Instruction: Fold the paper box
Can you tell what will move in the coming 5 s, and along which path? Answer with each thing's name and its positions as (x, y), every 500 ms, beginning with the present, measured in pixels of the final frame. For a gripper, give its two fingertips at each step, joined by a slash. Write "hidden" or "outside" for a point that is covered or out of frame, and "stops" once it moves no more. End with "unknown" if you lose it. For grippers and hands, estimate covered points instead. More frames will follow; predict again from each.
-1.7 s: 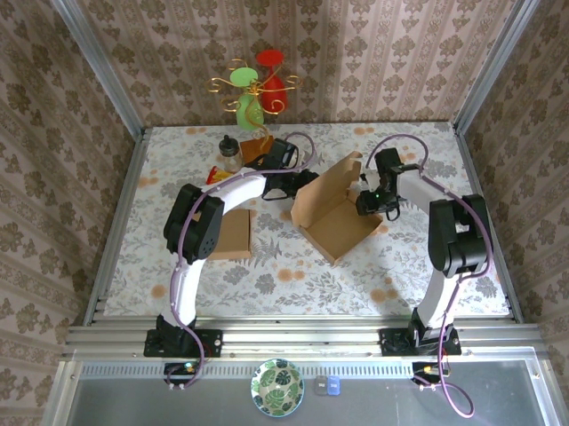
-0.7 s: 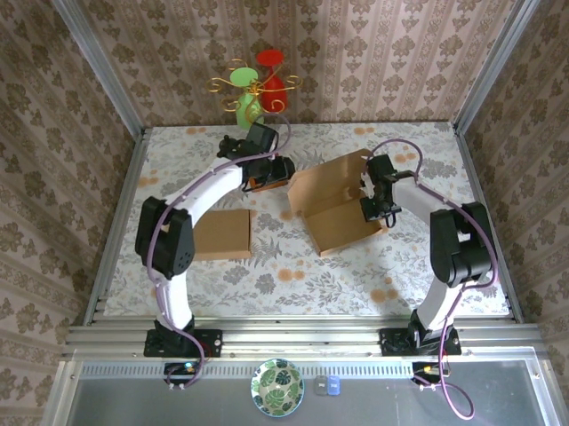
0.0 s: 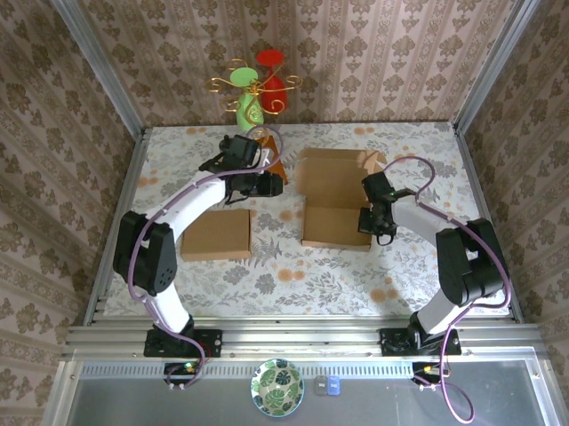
brown cardboard box: (339, 199) (335, 200) (331, 201) (331, 201) (332, 201) (326, 202) (321, 204) stops
robot's left gripper: (269, 188)/(281, 188) (274, 176)/(285, 180) (288, 173)/(296, 176) (291, 178)/(295, 180) (294, 180)/(294, 181) (289, 179)/(289, 179) (281, 185)/(282, 185) (281, 186)/(281, 186) (280, 182)/(281, 183) stops
robot's right gripper: (370, 229)/(371, 229) (365, 228)/(366, 228) (363, 227)/(364, 227) (362, 226)/(363, 226) (357, 219)/(370, 220) (377, 182)/(392, 182) (355, 173)/(368, 169) (355, 173)/(360, 172) (353, 172)/(354, 172) (357, 177)/(358, 177) (358, 176)/(359, 176)

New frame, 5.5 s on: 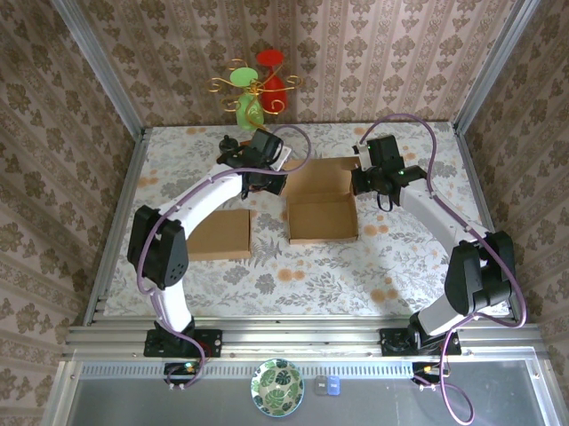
brown cardboard box: (322, 201) (325, 202) (326, 204) (326, 209) (326, 213) stops
robot's left gripper: (277, 180)/(280, 182) (283, 182)/(283, 182) (292, 185)/(293, 185) (294, 188)/(294, 189) (294, 191)/(295, 192) (294, 192)/(295, 192) (295, 193)/(295, 193) (295, 193)/(295, 193) (295, 194)/(295, 194) (297, 194)/(297, 194) (296, 200)/(297, 201)
robot's right gripper: (359, 176)/(359, 176) (358, 178)/(359, 178) (363, 183)/(363, 184) (363, 191)/(363, 191) (358, 208)/(372, 212) (350, 219)/(366, 228) (374, 163)/(389, 175) (374, 180)/(382, 192) (358, 193)/(365, 203) (357, 196)/(362, 202) (357, 203)/(361, 208)

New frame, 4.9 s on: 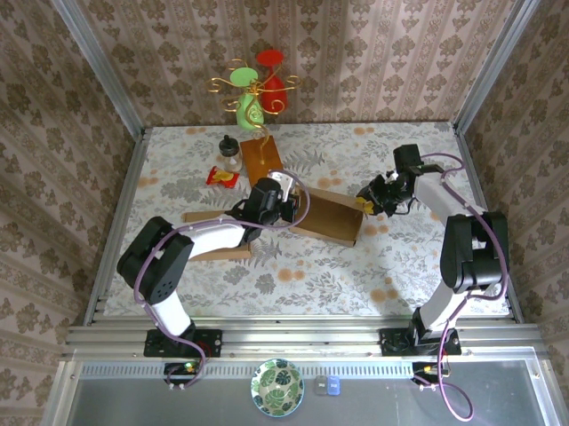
brown cardboard box: (326, 216) (327, 214) (325, 214) (323, 214) (324, 215) (325, 218) (326, 221) (326, 223) (325, 224) (323, 227) (321, 230)
robot's left gripper: (297, 197)/(298, 197) (291, 215)/(297, 217) (283, 218)/(290, 219) (266, 177)/(279, 177) (278, 190)/(291, 190) (289, 197)/(301, 198) (293, 207)/(304, 207) (298, 209)/(306, 209) (297, 212)/(303, 212) (290, 219)/(293, 219) (290, 220)/(291, 220)
robot's right gripper: (357, 201)/(361, 207) (355, 212)/(360, 217) (353, 211)/(362, 219) (351, 214)/(362, 224) (352, 220)/(363, 228) (354, 226)/(365, 231) (356, 228)/(364, 231) (357, 227)/(362, 229) (357, 227)/(361, 229) (351, 229)/(354, 231) (345, 227)/(356, 231)

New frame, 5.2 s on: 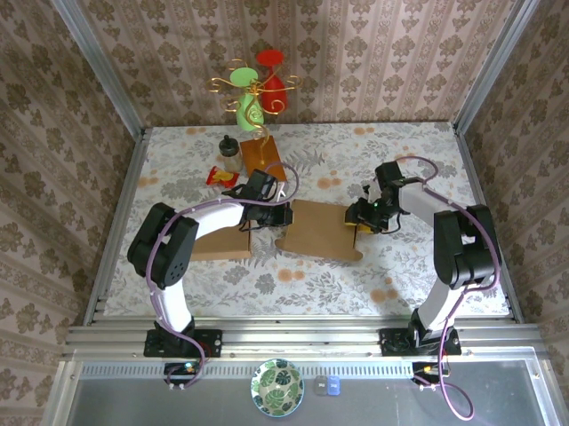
brown cardboard box: (320, 231) (319, 231) (319, 231) (317, 230) (316, 226) (314, 223) (320, 217) (325, 215) (326, 223) (328, 230) (333, 230)
robot's left gripper: (291, 220)/(292, 220) (292, 220)/(292, 220) (291, 219)/(291, 219) (288, 218)/(288, 218) (286, 217)/(286, 217) (285, 217)/(285, 216) (280, 205)/(290, 210) (290, 208)/(298, 232) (290, 213)/(295, 238) (294, 220)/(298, 243) (301, 221)/(303, 238)
robot's right gripper: (347, 222)/(359, 228) (346, 214)/(360, 222) (344, 218)/(360, 229) (341, 219)/(356, 229) (330, 214)/(341, 223) (326, 211)/(334, 220) (332, 202)/(336, 212) (340, 203)/(342, 216) (340, 213)/(342, 226) (339, 225)/(341, 238) (344, 223)/(346, 240)

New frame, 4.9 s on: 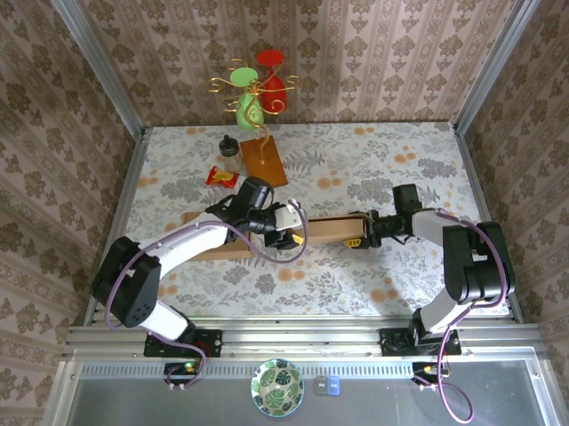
robot's right gripper: (343, 224)/(344, 240) (355, 218)/(355, 239) (391, 200)/(392, 222) (362, 220)/(370, 234) (353, 212)/(360, 225) (353, 216)/(357, 225) (352, 216)/(359, 226) (372, 196)/(381, 201) (371, 205)/(382, 204) (369, 203)/(377, 201) (369, 203)/(374, 202)

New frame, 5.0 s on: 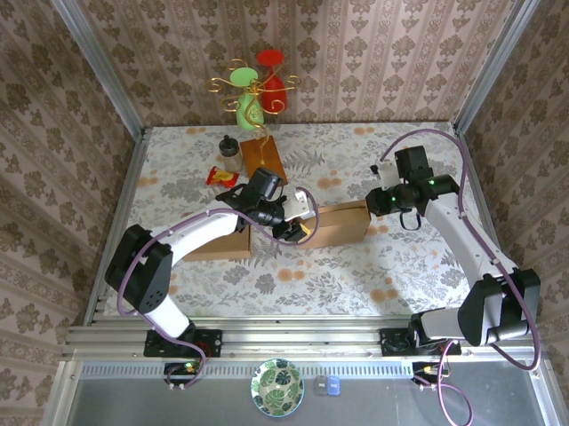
robot's left gripper: (306, 221)/(308, 232) (306, 221)/(308, 232) (306, 221)/(308, 232) (307, 222)/(309, 233) (306, 221)/(309, 232) (292, 213)/(302, 230) (273, 203)/(288, 216) (281, 209)/(293, 219) (285, 221)/(292, 227) (287, 220)/(290, 222) (291, 221)/(292, 221)
robot's right gripper: (369, 203)/(373, 202) (370, 203)/(371, 202) (371, 205)/(372, 205) (372, 209)/(373, 209) stops

